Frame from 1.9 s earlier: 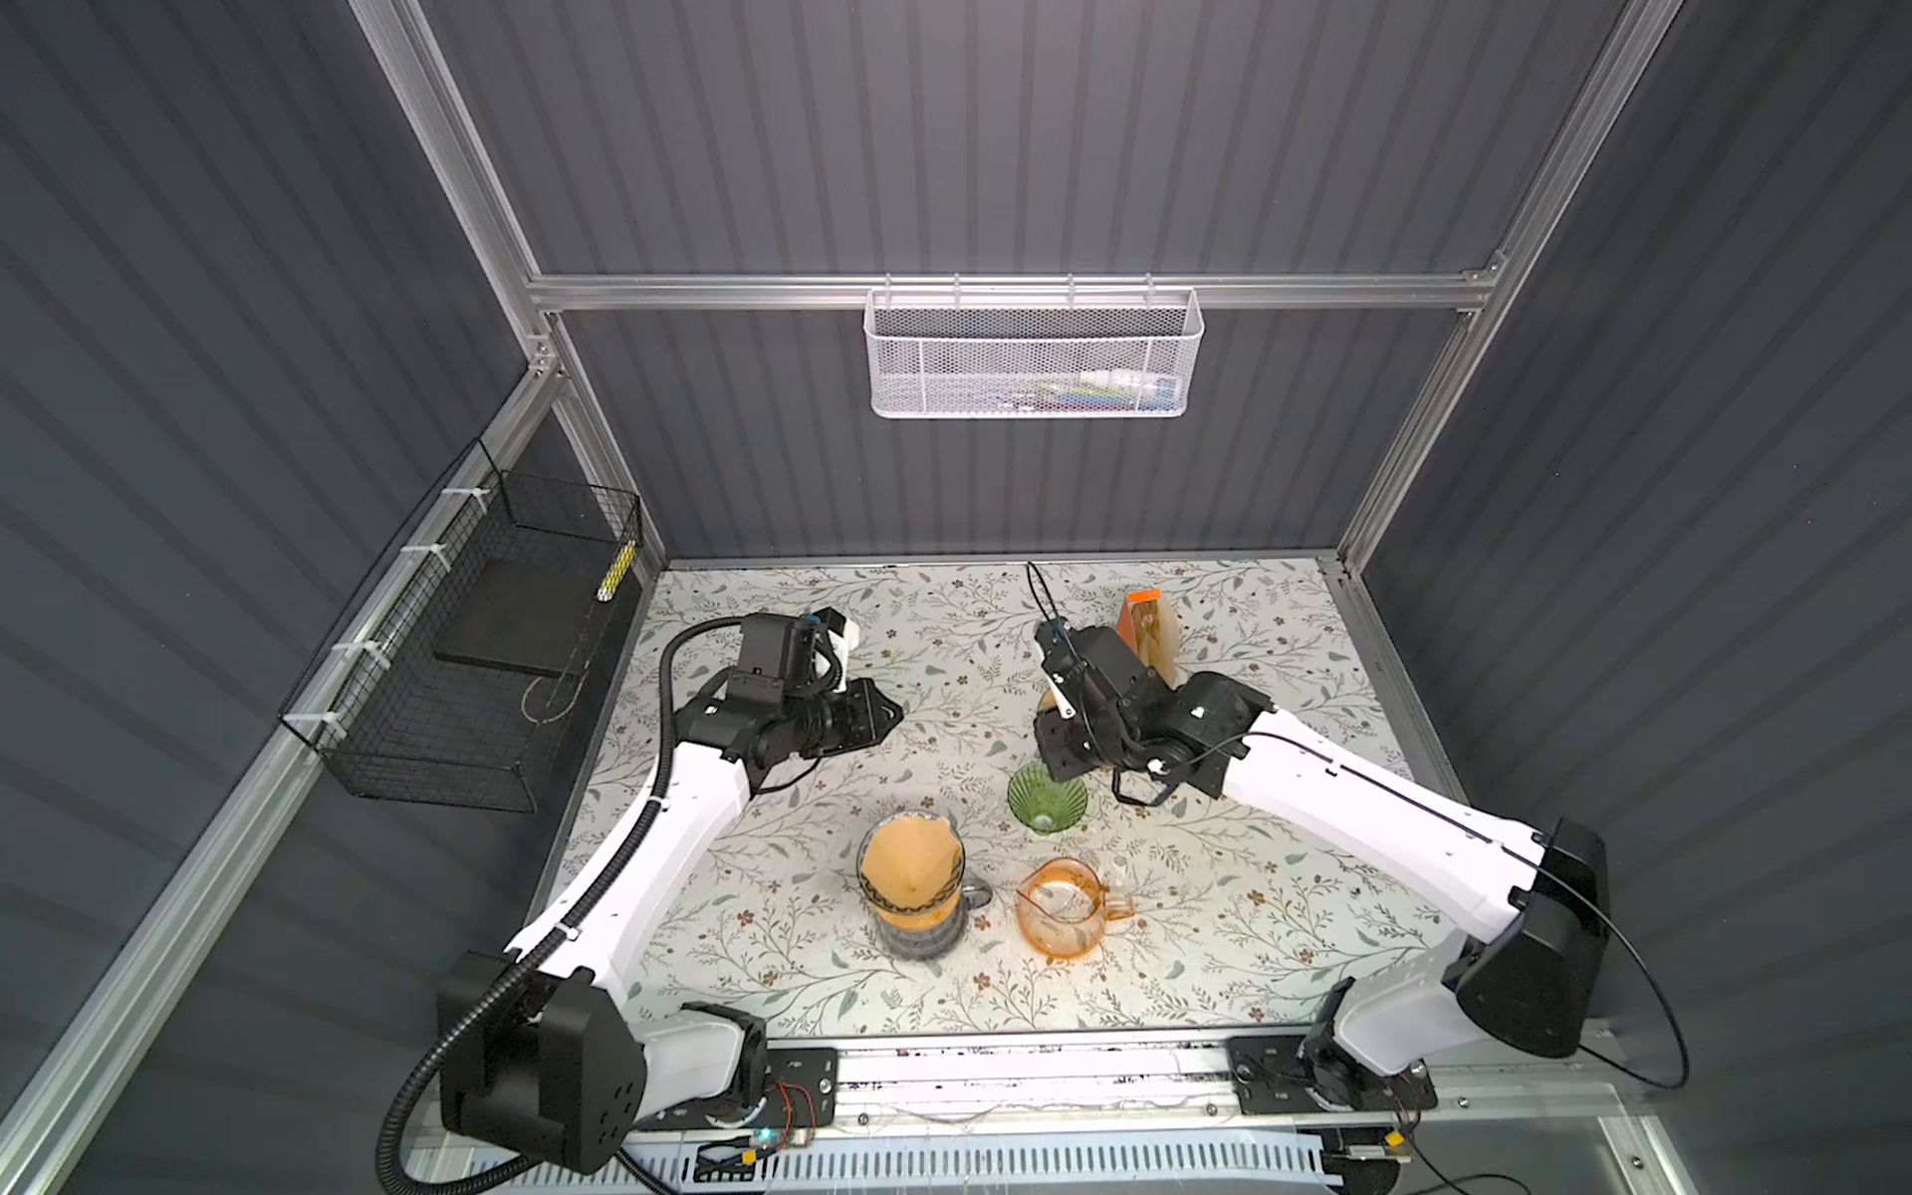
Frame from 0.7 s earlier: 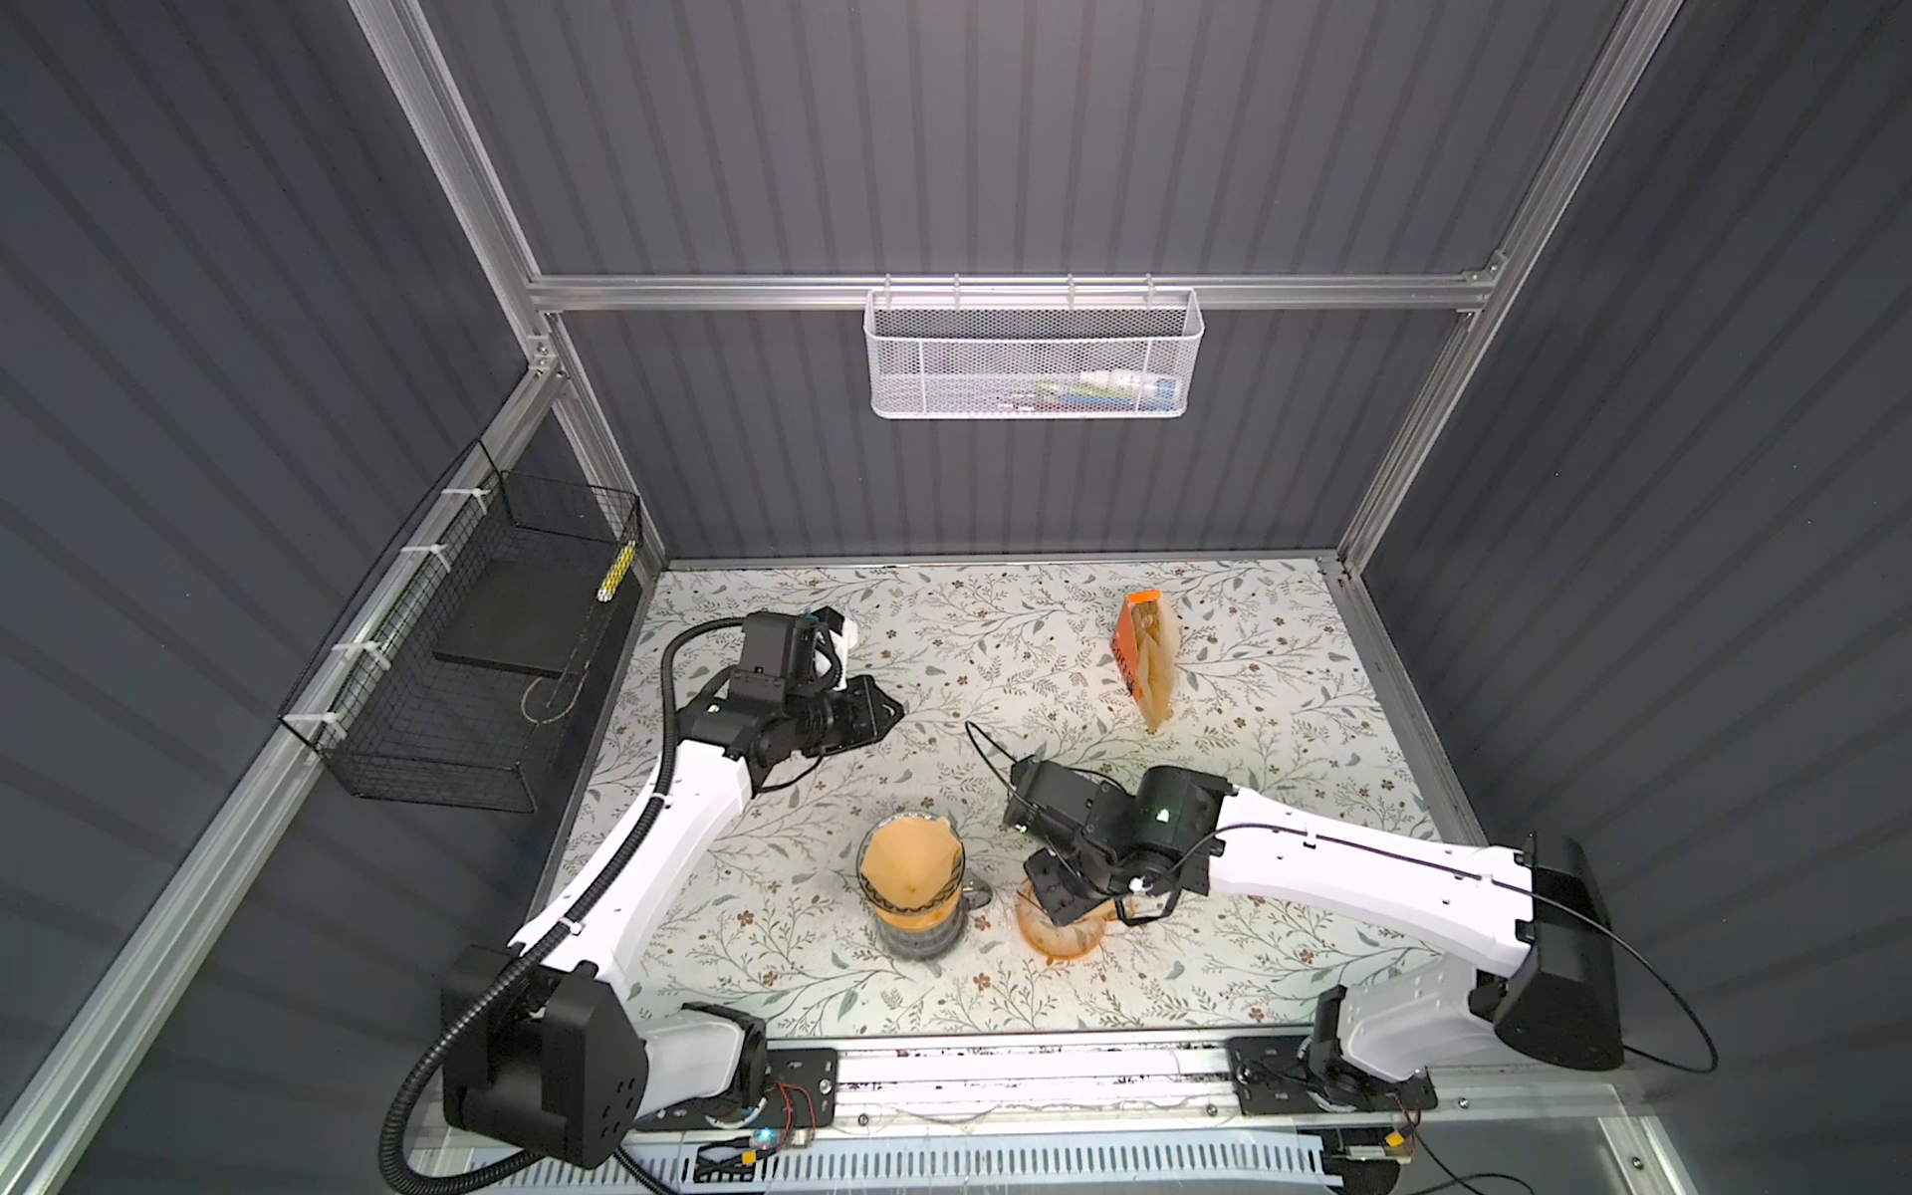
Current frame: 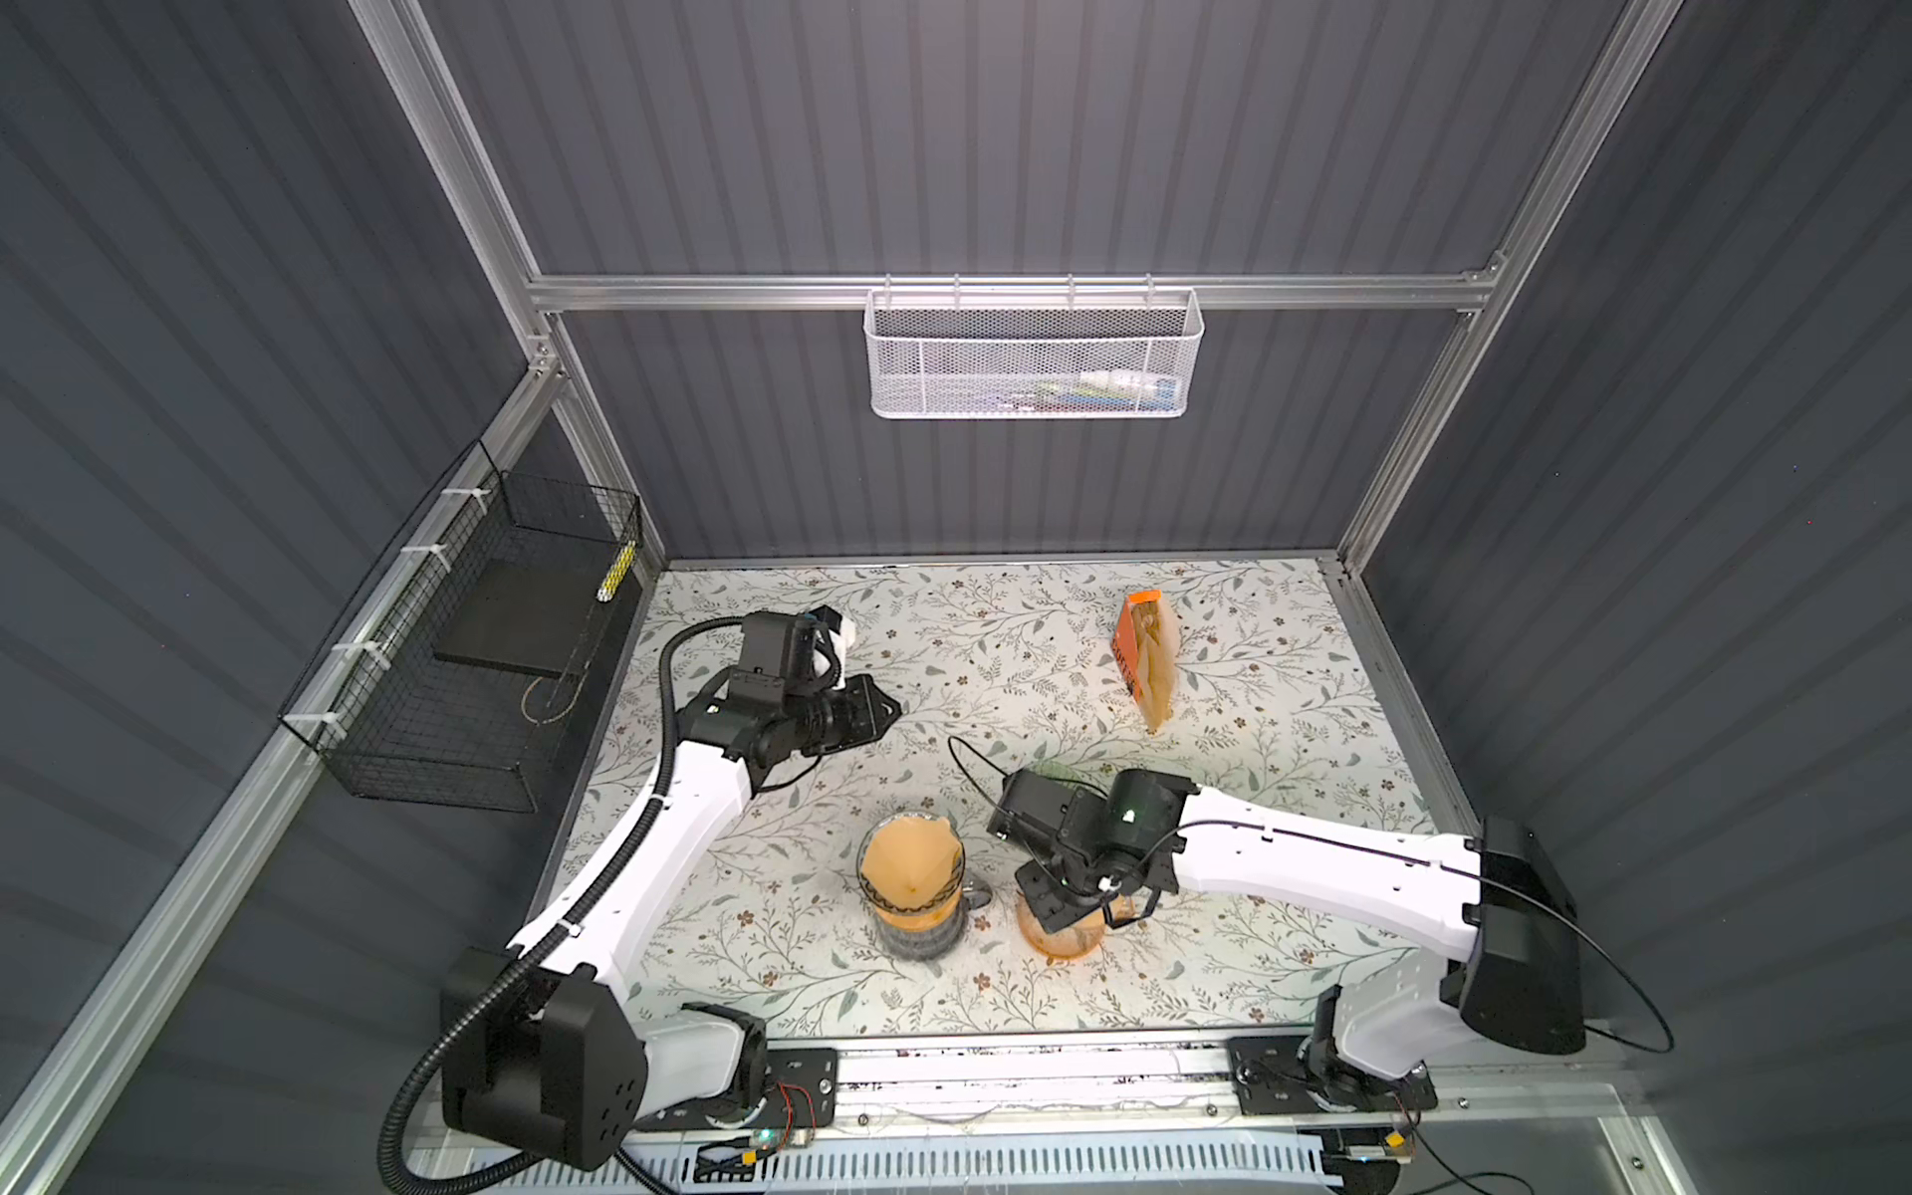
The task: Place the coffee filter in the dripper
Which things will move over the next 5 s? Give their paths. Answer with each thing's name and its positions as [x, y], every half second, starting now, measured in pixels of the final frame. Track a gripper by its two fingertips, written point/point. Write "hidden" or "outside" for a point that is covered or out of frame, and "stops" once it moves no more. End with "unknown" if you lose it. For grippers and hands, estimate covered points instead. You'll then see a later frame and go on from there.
robot's left gripper: [890, 711]/[900, 708] [889, 711]/[899, 708] [887, 715]/[897, 712] [886, 722]/[896, 719] [888, 724]/[898, 721] [926, 743]/[936, 741] [937, 738]/[947, 736] [938, 738]/[948, 736] [956, 745]/[966, 744] [989, 751]/[1000, 751] [990, 755]/[1002, 755]
robot's right gripper: [1041, 902]/[1061, 892] [1039, 906]/[1058, 895] [1034, 908]/[1054, 896] [1027, 906]/[1052, 891] [1053, 875]/[1078, 865] [1104, 873]/[1122, 869] [1090, 876]/[1108, 873] [1083, 878]/[1105, 874] [1085, 872]/[1110, 868] [1095, 829]/[1126, 826] [1079, 803]/[1111, 802]

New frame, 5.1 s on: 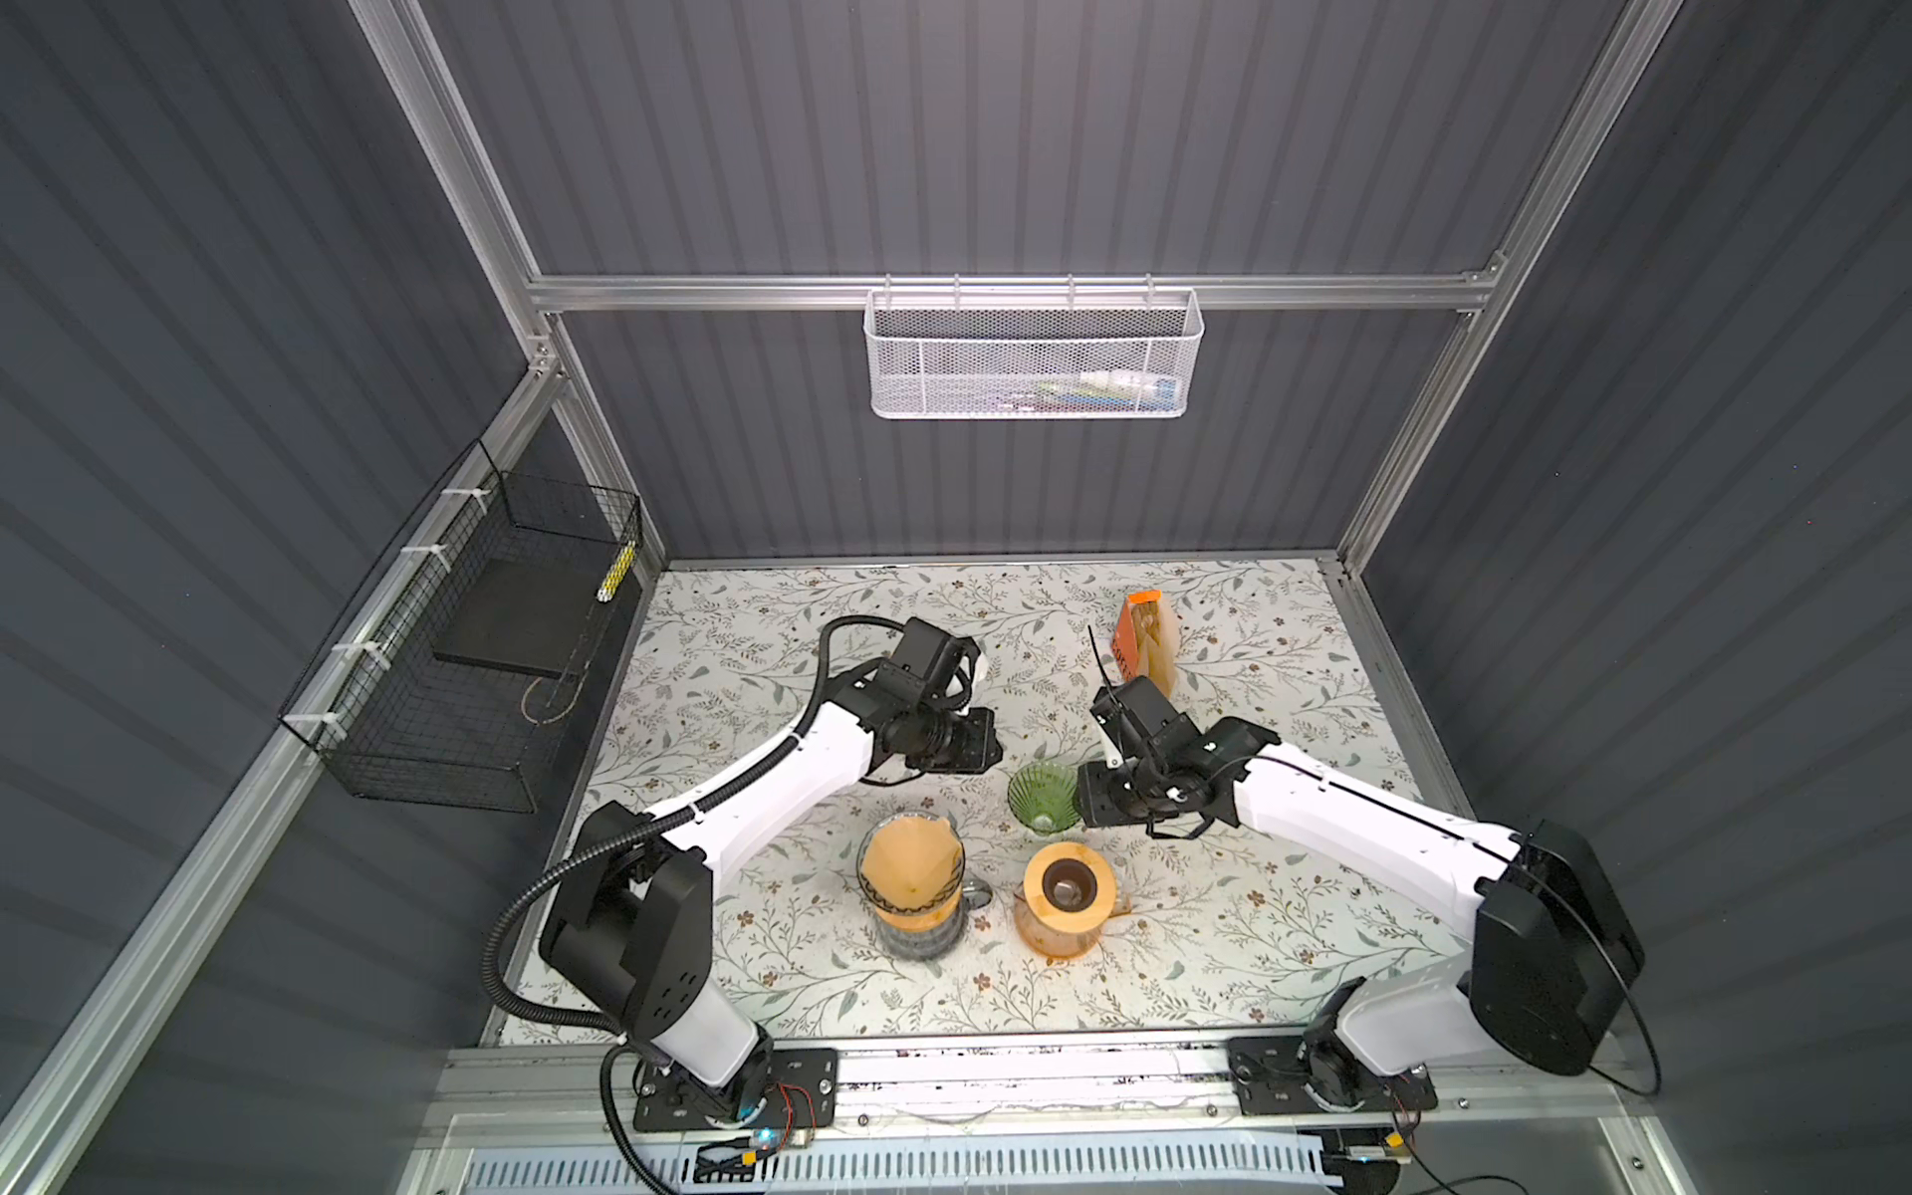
green glass dripper: [1046, 798] [1046, 798] [1046, 798] [1046, 798] [1046, 798] [1056, 780] [1077, 773] [1095, 793] [1086, 838] [1080, 856] [1076, 866]
robot's right gripper: [1076, 804]/[1106, 802] [1067, 798]/[1089, 797] [1067, 801]/[1084, 801] [1067, 797]/[1069, 797] [1073, 795]/[1075, 795] [1084, 775]/[1085, 775] [1106, 767]/[1107, 766] [1121, 789]/[1122, 789] [1109, 833]/[1110, 832] [1107, 848]/[1108, 848] [1107, 855]/[1108, 855]

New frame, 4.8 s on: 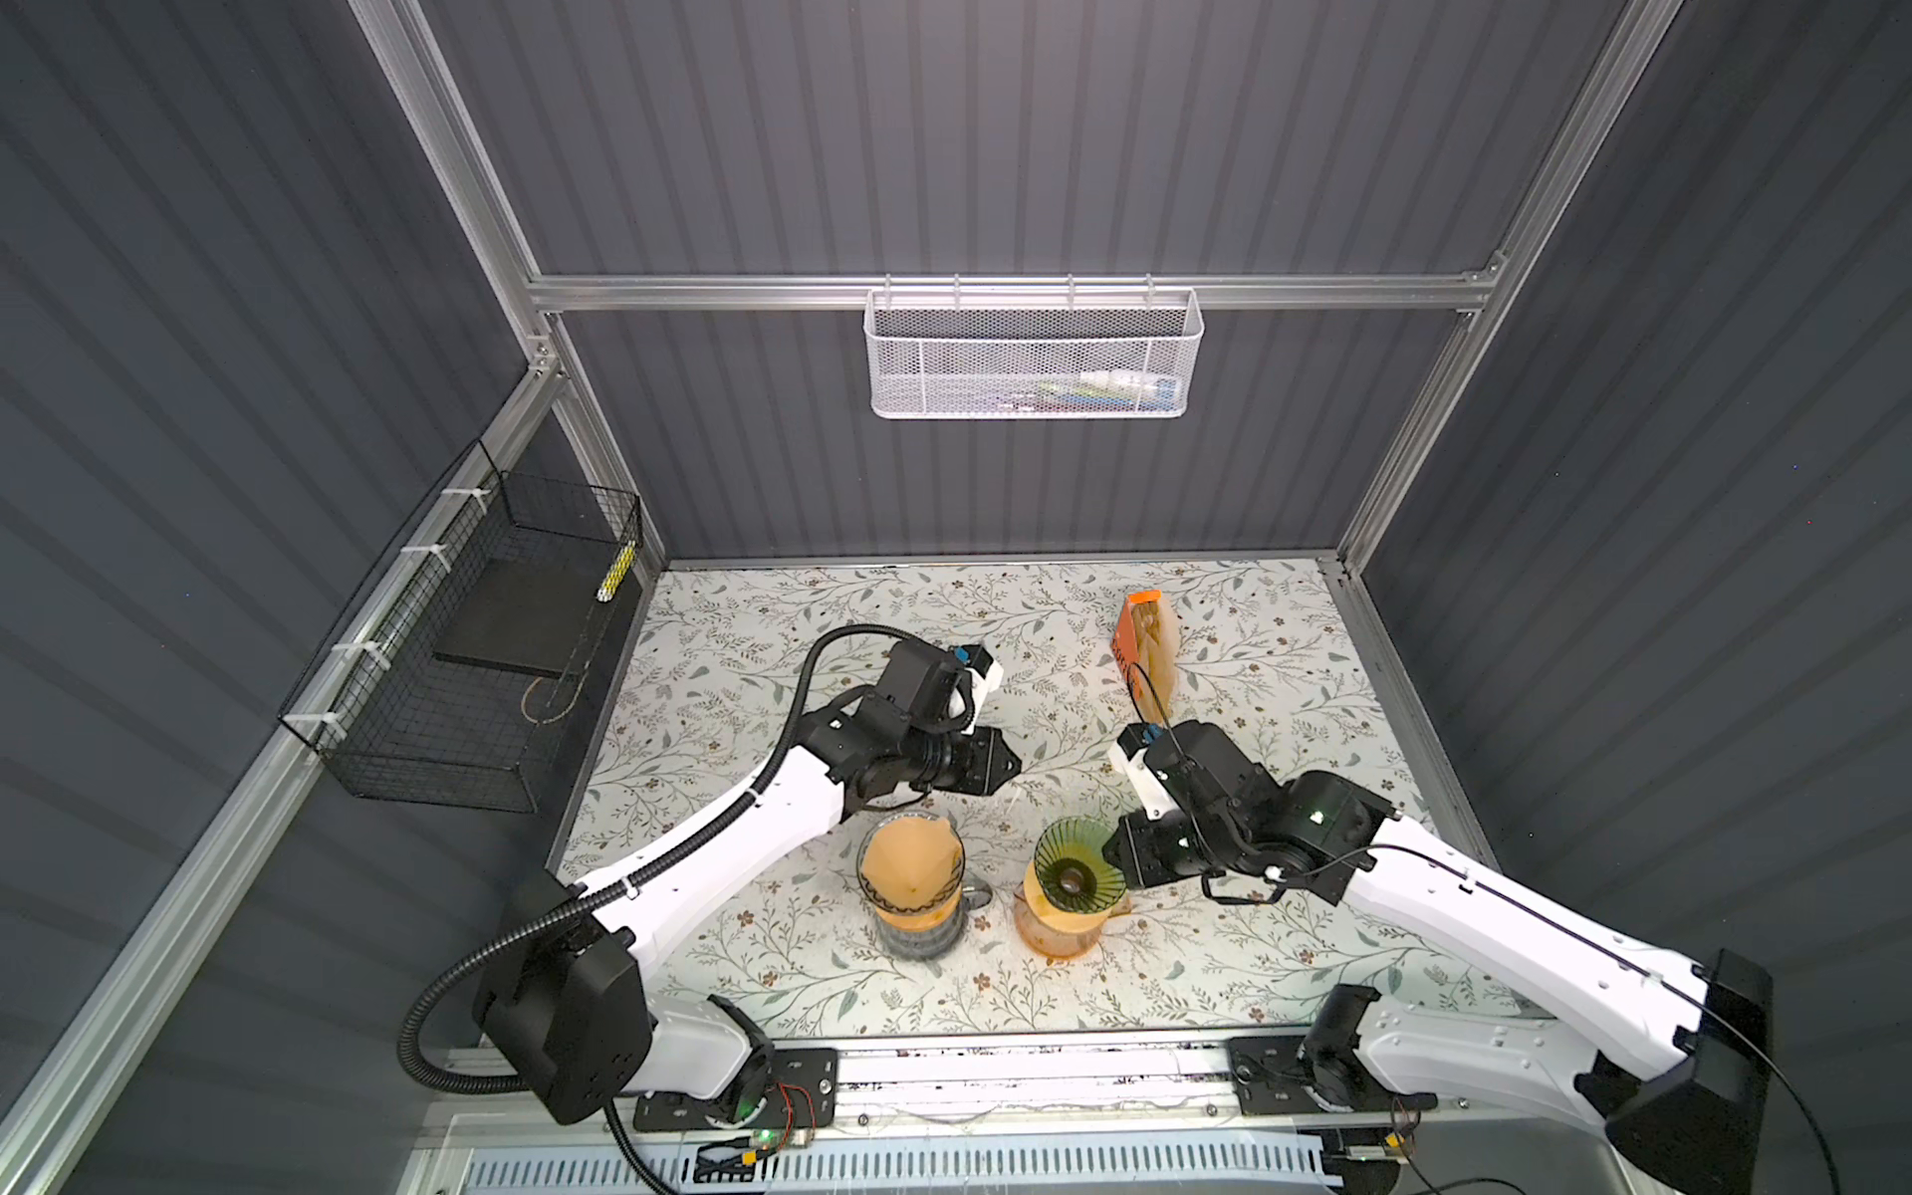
robot's left gripper: [1010, 764]/[1020, 766] [1017, 780]/[1026, 782] [1009, 821]/[1017, 823] [1024, 833]/[1031, 835] [1039, 834]/[1045, 836] [1039, 834]/[1045, 836] [1038, 829]/[1043, 831] [1015, 809]/[1028, 814] [1027, 822]/[1030, 823] stops

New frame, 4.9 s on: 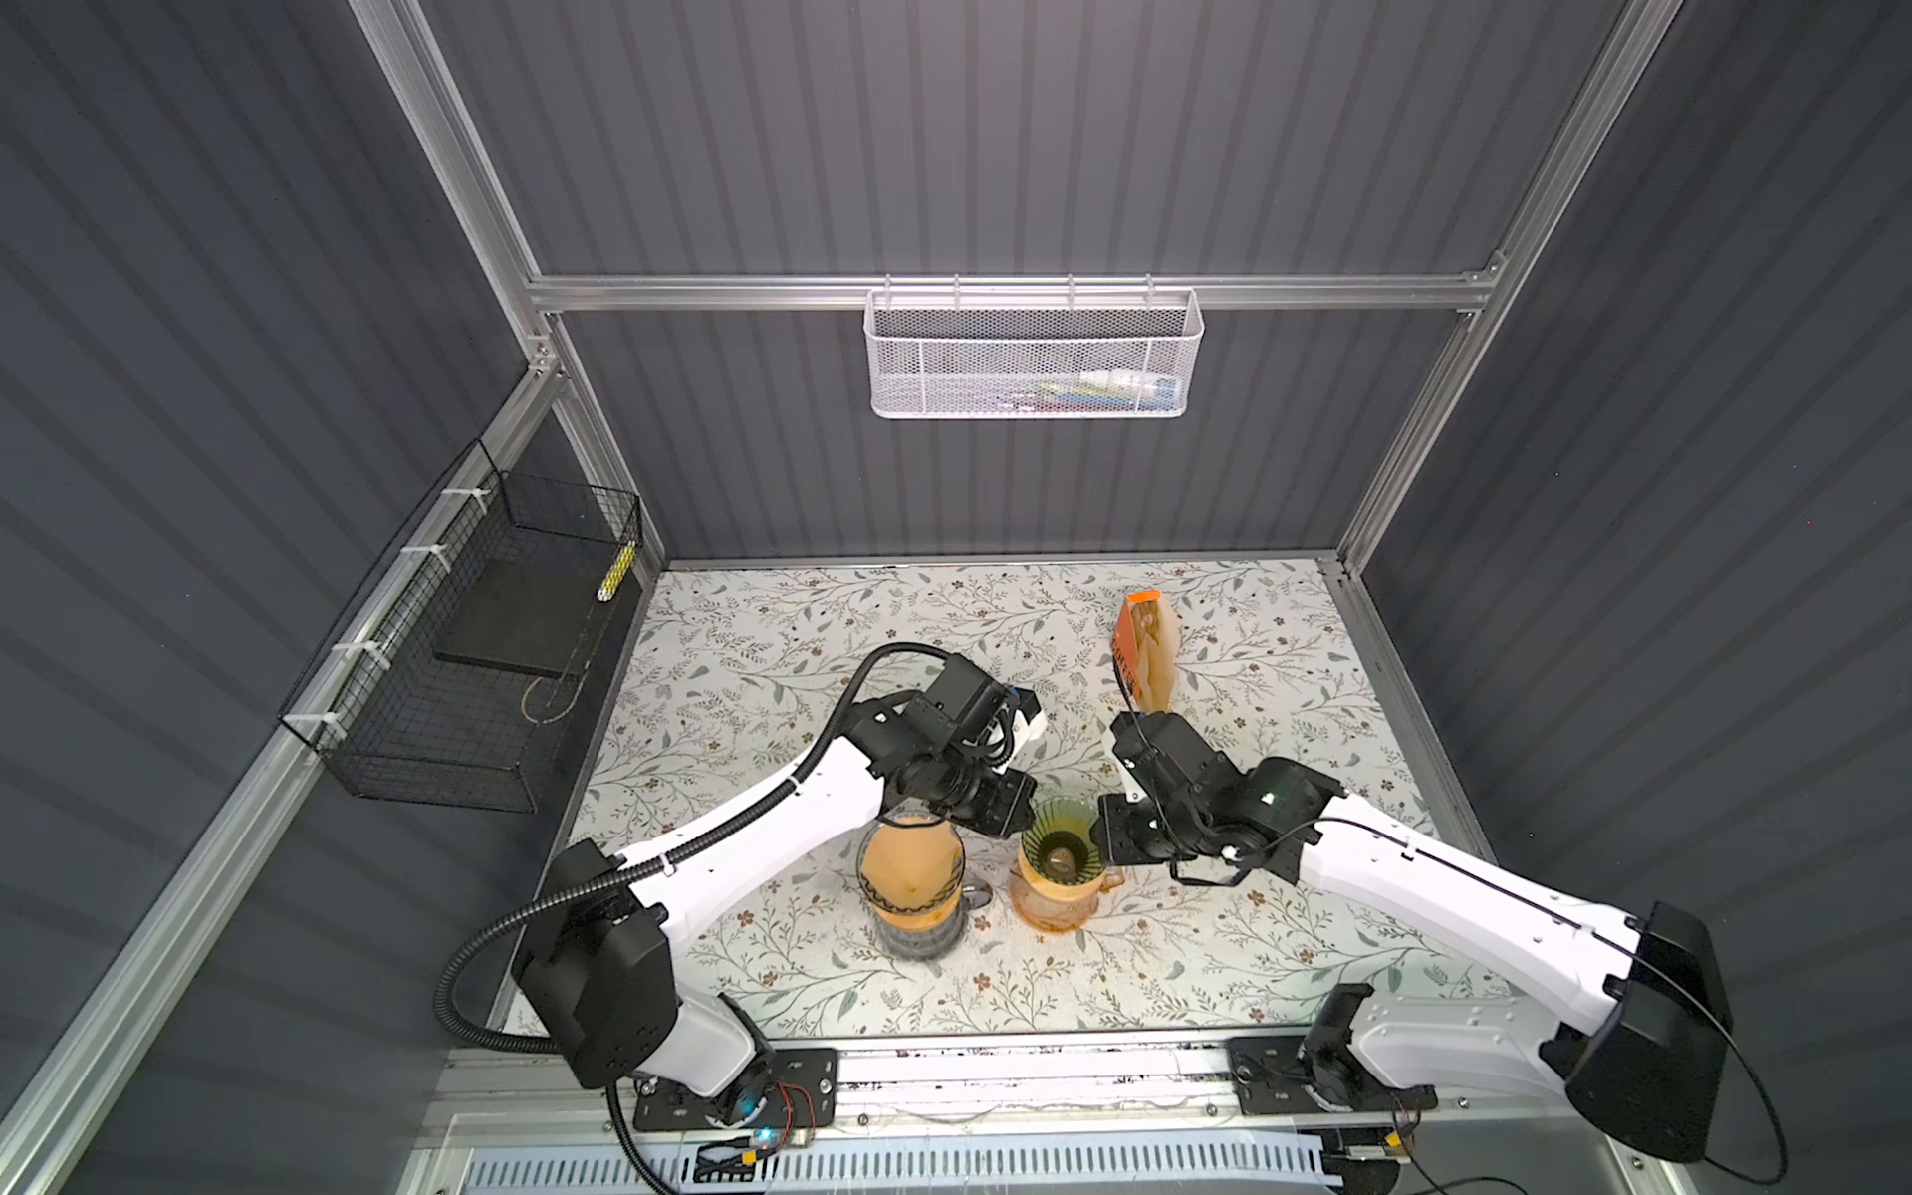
robot's right gripper: [1097, 837]/[1098, 837] [1097, 838]/[1099, 838] [1100, 837]/[1101, 837] [1101, 835]/[1103, 835] [1100, 829]/[1102, 829] [1099, 826]/[1101, 826] [1101, 824]/[1103, 824] [1104, 830]/[1116, 829] [1108, 831]/[1125, 829] [1107, 818]/[1126, 815] [1132, 795]/[1153, 795]

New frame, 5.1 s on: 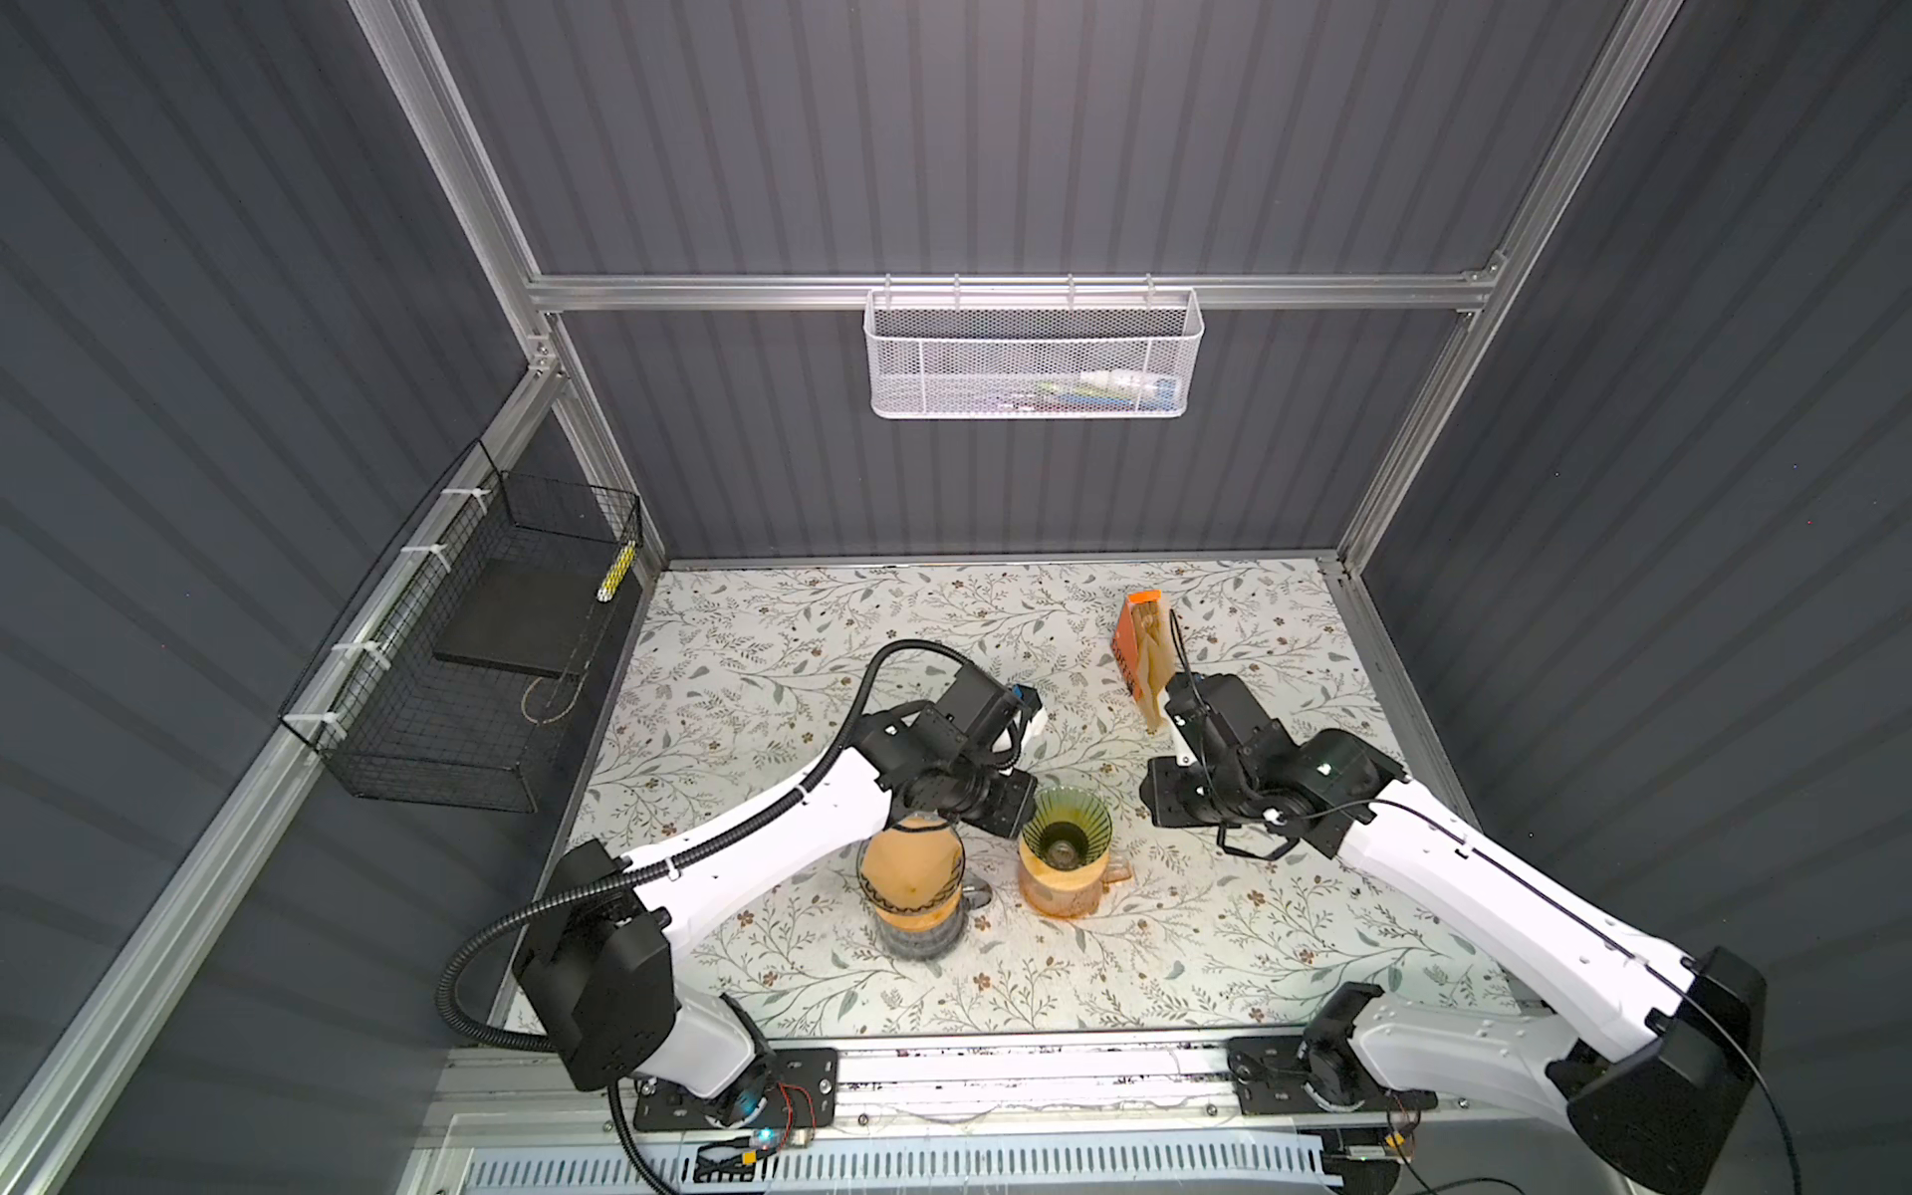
robot's left gripper: [1024, 807]/[1033, 810] [1022, 803]/[1033, 807] [1016, 788]/[1027, 792] [1007, 767]/[1019, 771] [1006, 749]/[1018, 753] stops
robot's right gripper: [1143, 793]/[1164, 793] [1180, 796]/[1201, 799] [1176, 767]/[1192, 770] [1149, 718]/[1165, 721] [1140, 699]/[1156, 703] [1138, 695]/[1152, 699] [1139, 687]/[1152, 690] [1142, 692]/[1148, 693] [1149, 691]/[1149, 691] [1160, 691]/[1160, 691] [1170, 707]/[1170, 707]

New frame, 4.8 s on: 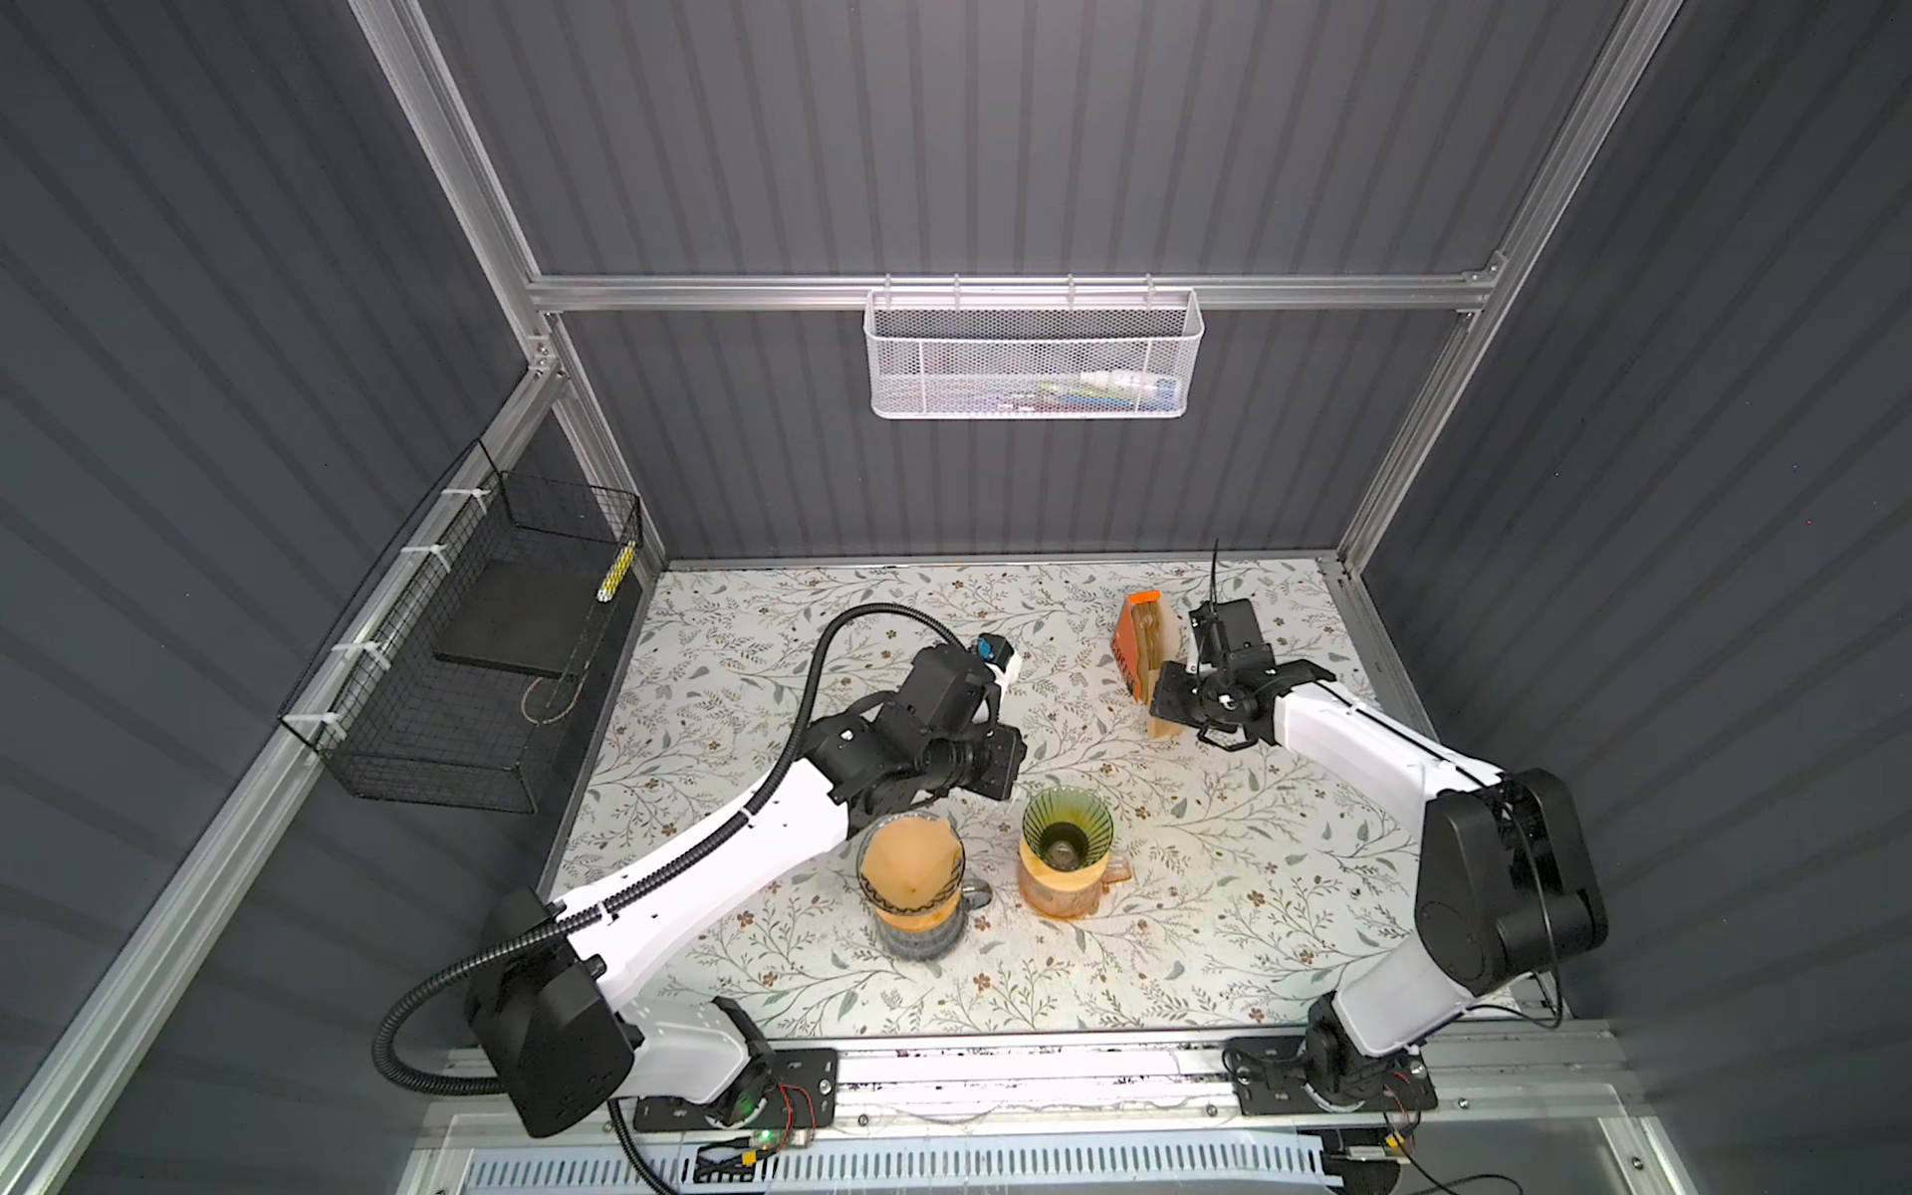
brown paper coffee filter: [1168, 687] [1166, 709] [1160, 740] [1133, 802] [1108, 819] [1094, 822] stops
robot's left gripper: [1011, 743]/[1023, 747] [1008, 745]/[1020, 748] [981, 763]/[994, 765] [957, 769]/[970, 770] [947, 777]/[960, 778] [943, 775]/[956, 776] [943, 776]/[957, 777] [962, 785]/[975, 787] [1022, 788]/[1034, 791] [1070, 798]/[1082, 800] [1064, 806]/[1076, 808]
robot's right gripper: [1165, 699]/[1165, 699] [1178, 718]/[1178, 718] [1165, 746]/[1165, 746] [1139, 816]/[1139, 816] [1106, 823]/[1106, 823] [1088, 827]/[1088, 827] [1073, 832]/[1084, 821] [1061, 833]/[1079, 817] [1113, 808]/[1130, 800] [1128, 766]/[1141, 763] [1115, 763]/[1127, 760]

